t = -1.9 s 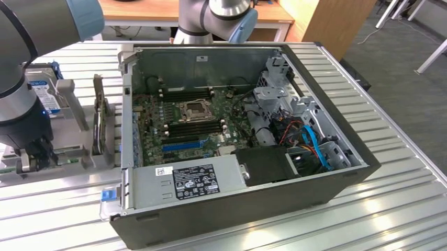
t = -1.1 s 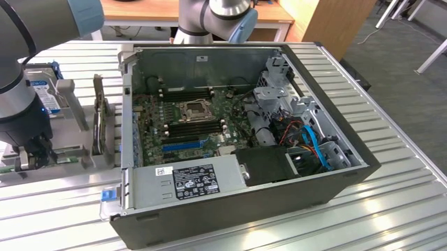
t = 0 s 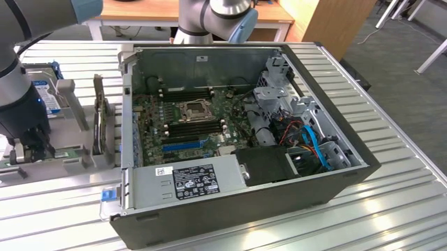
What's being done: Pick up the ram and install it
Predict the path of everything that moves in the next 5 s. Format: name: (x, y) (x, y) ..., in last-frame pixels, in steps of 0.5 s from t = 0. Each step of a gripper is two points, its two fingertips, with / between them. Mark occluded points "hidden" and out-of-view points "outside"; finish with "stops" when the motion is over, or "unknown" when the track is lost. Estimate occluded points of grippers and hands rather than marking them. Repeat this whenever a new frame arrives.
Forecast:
green RAM stick: (36, 160) (33, 156) (30, 152) (27, 147) (24, 143) (21, 138) (19, 134) (16, 130) (13, 125) (10, 121) (7, 116)
black robot gripper: (49, 158)/(50, 155) (47, 154)/(47, 151) (44, 150)/(45, 147) (42, 145)/(42, 143) (39, 141)/(39, 138) (36, 137)/(37, 134) (33, 133)/(34, 130) (31, 128)/(31, 125) (28, 124)/(29, 121) (25, 119)/(26, 117) (22, 115)/(23, 112)

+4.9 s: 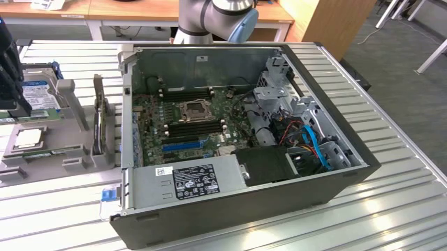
green RAM stick: (8, 117) (6, 113) (4, 110) (3, 107) (1, 105) (1, 104) (1, 104) (6, 104) (11, 104) (16, 103) (22, 103)
black robot gripper: (23, 116)/(24, 113) (20, 112)/(21, 109) (18, 109)/(19, 106) (16, 105)/(17, 102) (14, 102)/(15, 100) (14, 102)/(14, 99) (14, 102)/(15, 99) (19, 101)/(19, 99) (23, 101)/(24, 98) (29, 100)/(30, 98) (35, 100)/(35, 97)

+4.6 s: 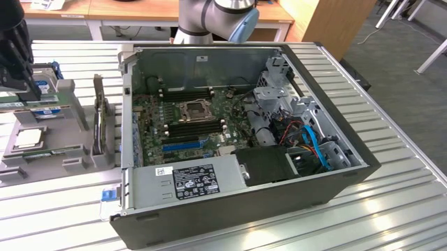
green RAM stick: (17, 103) (23, 103) (27, 102) (31, 102) (36, 102) (41, 102) (46, 101) (51, 101) (55, 101) (60, 100) (65, 100)
black robot gripper: (30, 100)/(31, 98) (36, 100)/(36, 97) (41, 99)/(42, 97) (46, 99)/(47, 96) (52, 99)/(52, 96) (57, 99)/(58, 96) (62, 99)/(63, 96) (67, 98)/(68, 95) (72, 98)/(73, 95) (77, 98)/(78, 95) (82, 97)/(83, 94)

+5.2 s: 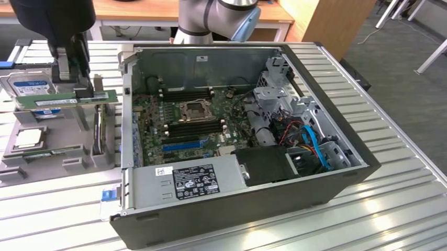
green RAM stick: (67, 100) (73, 99) (79, 99) (84, 99) (90, 99) (97, 98) (103, 98) (109, 97) (115, 97) (122, 97) (129, 96)
black robot gripper: (85, 97)/(85, 94) (90, 96)/(91, 94) (96, 96)/(96, 93) (101, 96)/(102, 93) (107, 96)/(108, 93) (113, 96)/(113, 93) (119, 95)/(119, 93) (125, 95)/(125, 92) (131, 94)/(131, 91) (138, 94)/(138, 91) (146, 94)/(146, 91)

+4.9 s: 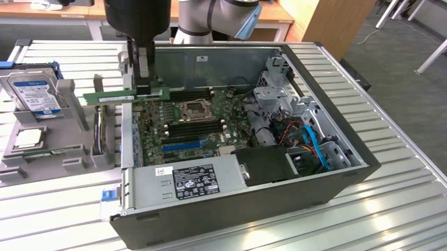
green RAM stick: (127, 96) (137, 96) (148, 95) (158, 95) (165, 95) (172, 94) (178, 94) (184, 94) (191, 94) (197, 93) (200, 93)
black robot gripper: (144, 94)/(144, 91) (154, 94)/(154, 91) (164, 93)/(164, 90) (175, 93)/(175, 90) (182, 93)/(182, 90) (189, 92)/(189, 89) (196, 92)/(196, 89) (202, 92)/(202, 89) (208, 92)/(208, 89) (214, 91)/(214, 89) (217, 91)/(217, 89)

